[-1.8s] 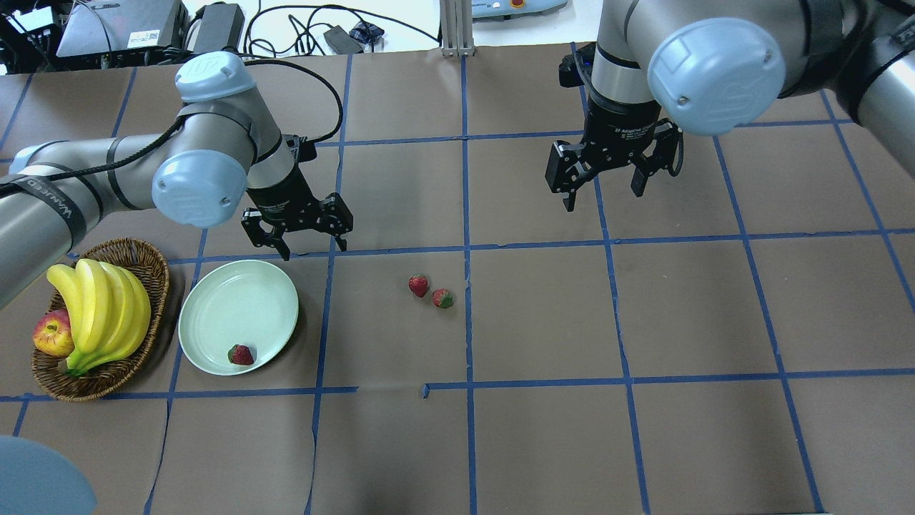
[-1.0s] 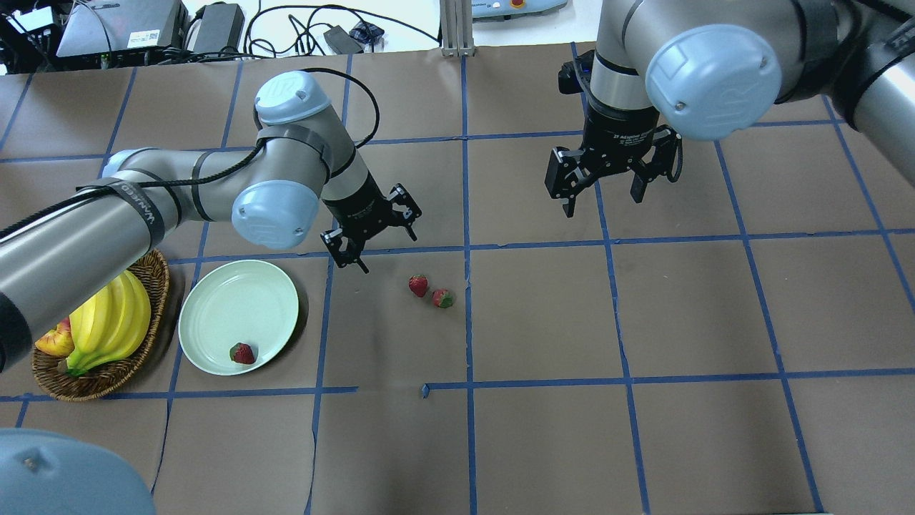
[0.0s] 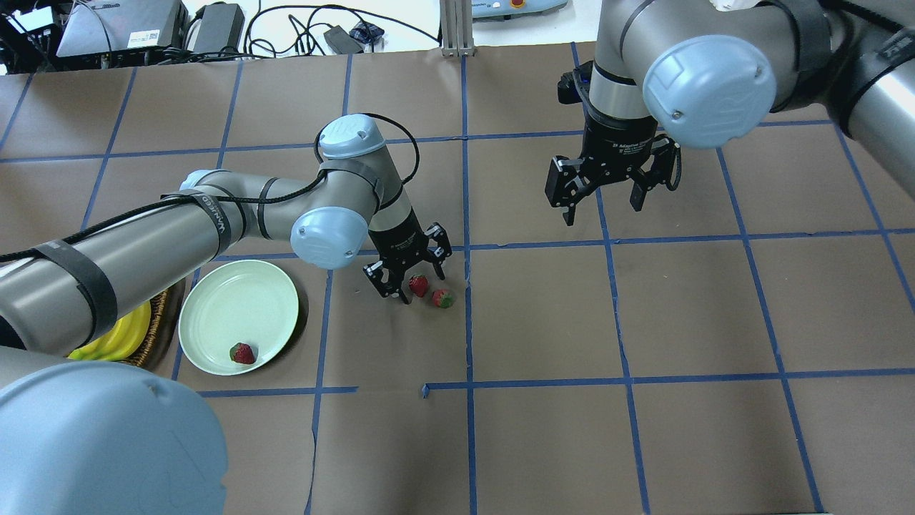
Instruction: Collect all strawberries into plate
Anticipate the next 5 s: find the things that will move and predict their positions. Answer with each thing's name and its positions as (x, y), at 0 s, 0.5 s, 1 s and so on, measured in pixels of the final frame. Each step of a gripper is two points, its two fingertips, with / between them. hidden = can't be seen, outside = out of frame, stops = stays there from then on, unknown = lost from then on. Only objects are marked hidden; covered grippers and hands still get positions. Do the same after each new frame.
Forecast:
red strawberry: (419, 286) (386, 279) (353, 272) (315, 272) (261, 300) (247, 320) stops
robot's left gripper: (403, 299)/(440, 275) (415, 290)/(429, 282) (385, 274)/(401, 268) (303, 282)/(321, 281) (238, 308)/(255, 311) (223, 317)/(255, 323) (222, 280)/(274, 289) (289, 267)/(343, 261) (355, 272)/(404, 250) (390, 291)/(435, 264) (411, 305)/(454, 276)

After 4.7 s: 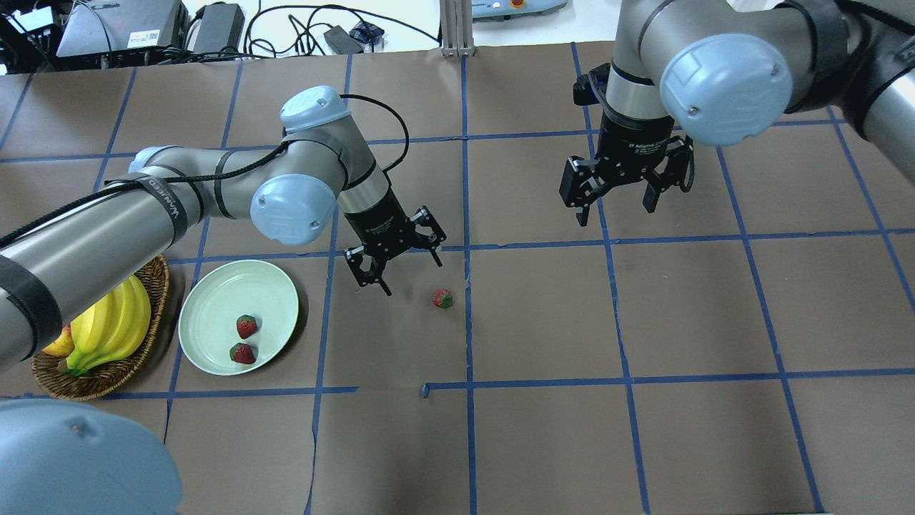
strawberry with green top: (442, 299) (442, 299) (441, 298) (426, 287) (367, 286) (286, 291) (258, 298) (254, 282) stops
robot's left gripper: (400, 298)/(444, 270) (416, 306)/(459, 279) (432, 304)/(457, 288) (427, 295)/(445, 285) (359, 279)/(378, 275) (267, 286)/(287, 288) (252, 300)/(272, 304) (230, 271)/(283, 280) (218, 218)/(278, 224) (180, 179)/(249, 185) (176, 186)/(248, 183)
robot's right gripper: (584, 222)/(645, 209) (584, 226)/(645, 214) (584, 230)/(644, 218) (584, 230)/(644, 218) (583, 229)/(644, 217) (583, 229)/(643, 217) (583, 229)/(643, 217) (599, 211)/(659, 199) (619, 196)/(682, 184) (634, 175)/(700, 161) (624, 158)/(691, 147)

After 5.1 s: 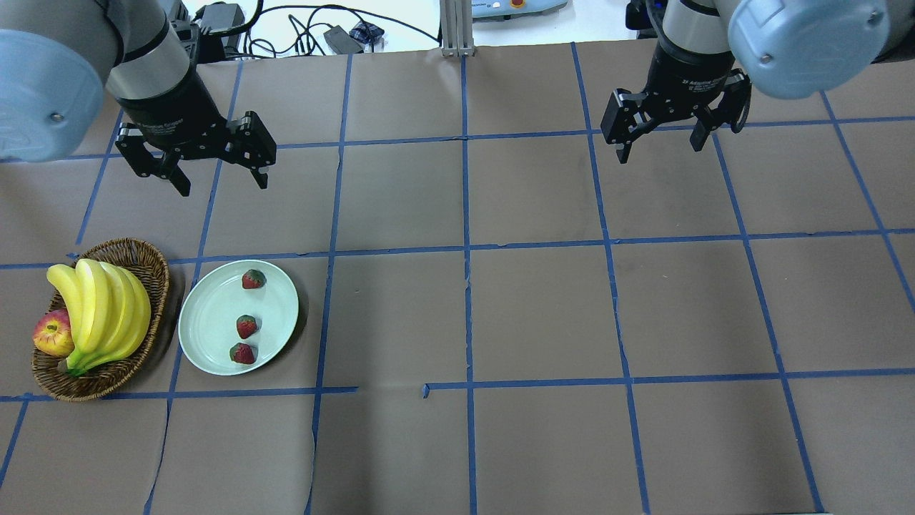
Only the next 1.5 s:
robot's left gripper: (190, 191)/(261, 184) (216, 190)/(285, 182) stops

